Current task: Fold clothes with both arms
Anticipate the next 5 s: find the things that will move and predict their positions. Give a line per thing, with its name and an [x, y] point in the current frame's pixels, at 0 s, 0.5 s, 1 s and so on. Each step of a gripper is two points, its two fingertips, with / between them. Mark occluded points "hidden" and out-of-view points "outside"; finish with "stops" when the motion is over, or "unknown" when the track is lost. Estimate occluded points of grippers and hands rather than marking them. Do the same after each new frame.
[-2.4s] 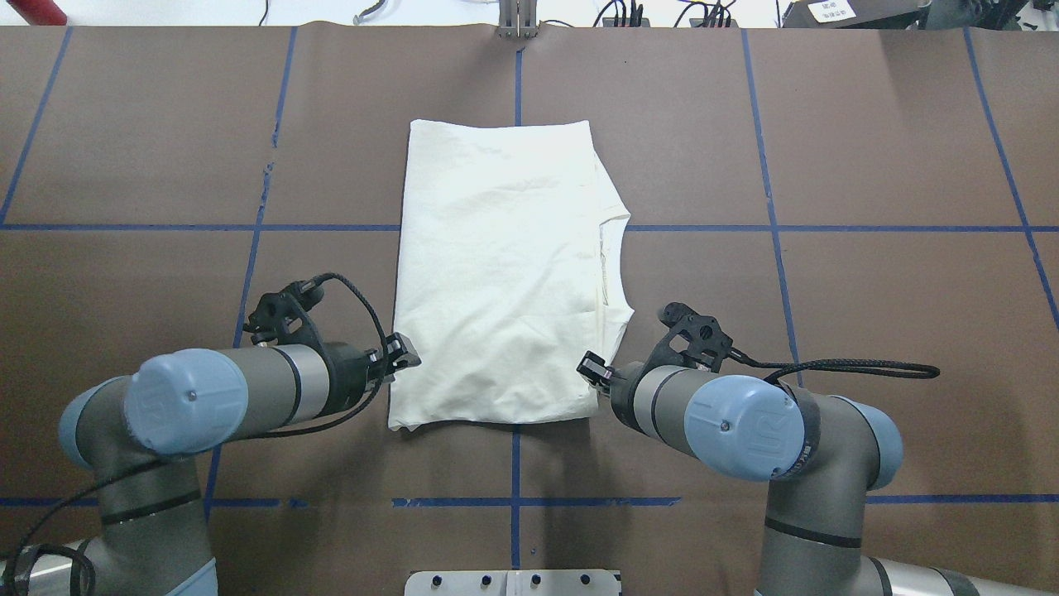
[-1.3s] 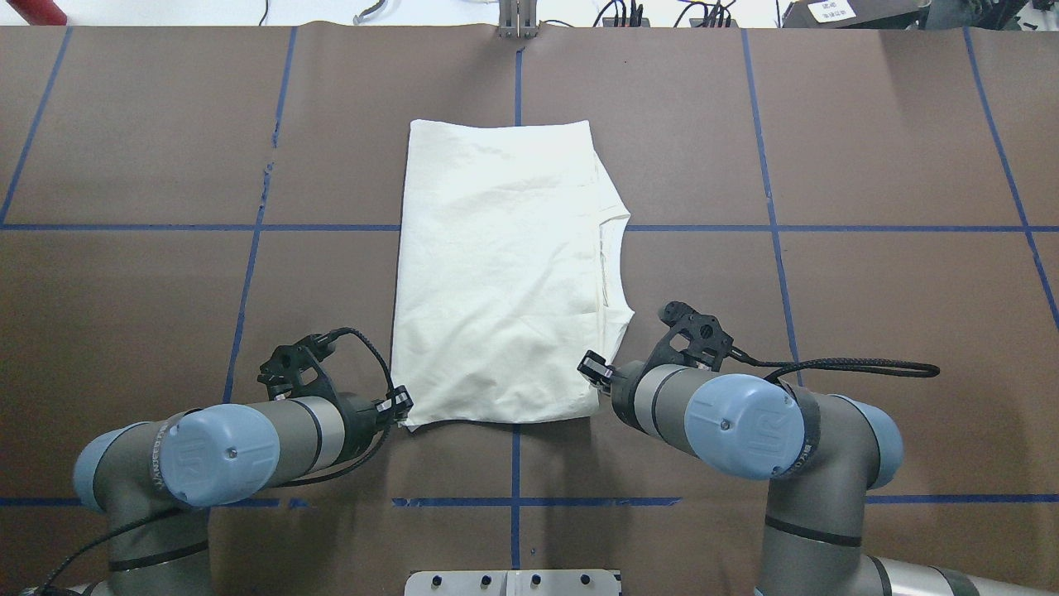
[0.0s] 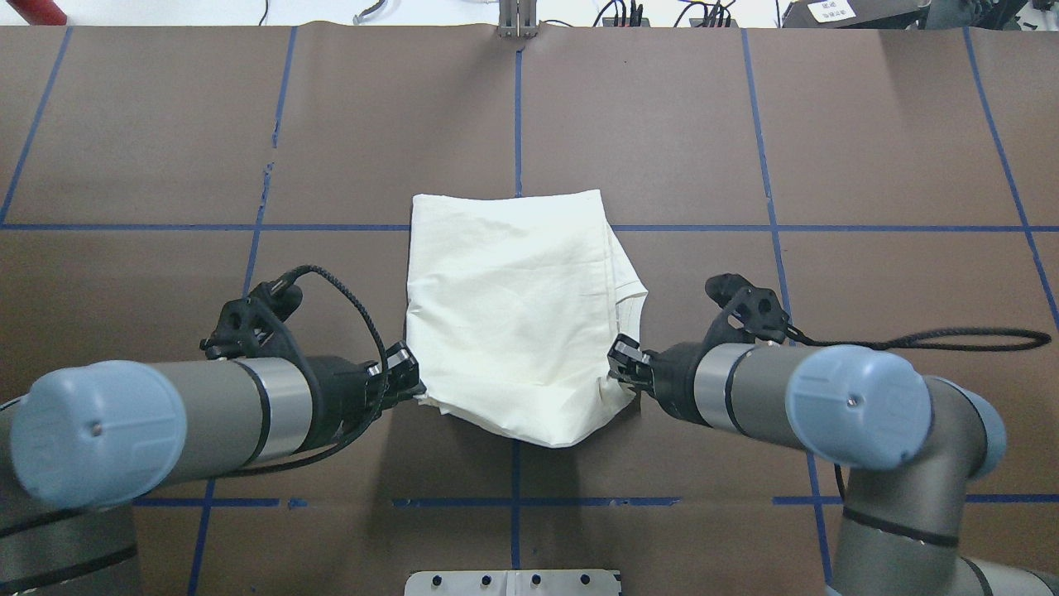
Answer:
white shirt: [518, 313] [520, 294] [521, 278] [521, 276] [521, 273] [521, 264] [521, 263] [521, 263] [521, 263] [522, 256] [524, 247]
robot's left gripper: [418, 385]/[419, 384] [419, 311]/[419, 310] [404, 248]/[405, 248] [410, 215]/[411, 215] [413, 207]/[414, 206] [404, 181]/[411, 176] [377, 155]/[419, 132] [370, 169]/[419, 141] [366, 171]/[414, 144] [364, 175]/[412, 148] [365, 180]/[413, 153]
robot's right gripper: [616, 372]/[618, 374] [611, 298]/[613, 300] [606, 250]/[608, 251] [603, 230]/[605, 231] [604, 222]/[606, 223] [606, 191]/[617, 197] [602, 153]/[649, 171] [560, 234]/[581, 241] [540, 249]/[540, 249] [545, 217]/[545, 217] [595, 151]/[595, 151]

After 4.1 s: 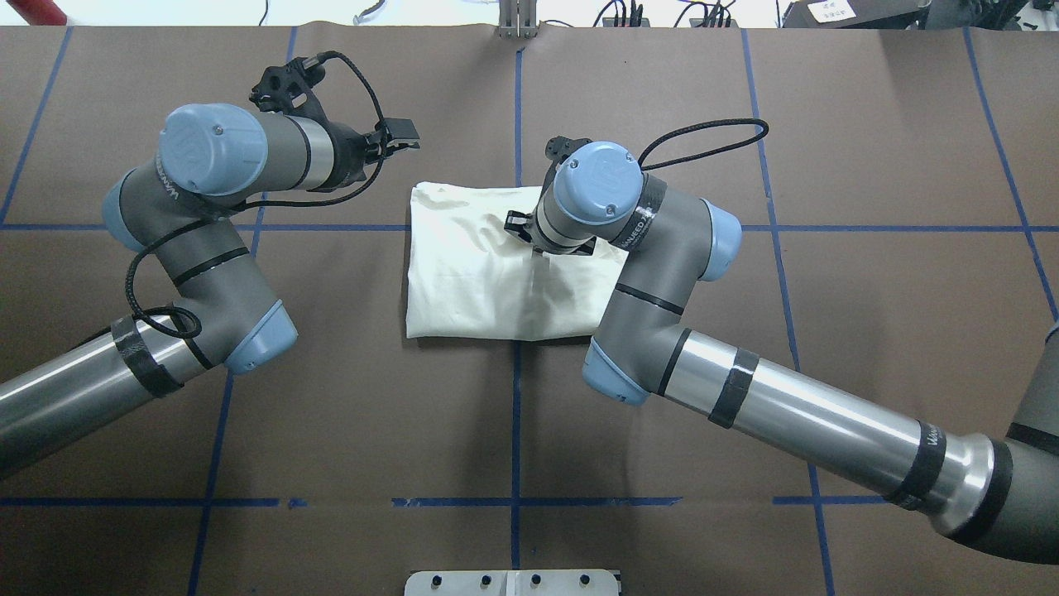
robot's left gripper: [365, 172]/[413, 145] [364, 176]/[412, 149] [364, 180]/[413, 153] [317, 161]/[369, 144] [97, 108]/[152, 108] outside outside outside outside outside outside
robot's right gripper: [539, 247]/[539, 247] [554, 198]/[554, 198] [610, 136]/[610, 136] [733, 104]/[733, 104] [975, 100]/[975, 100] outside outside outside outside outside outside

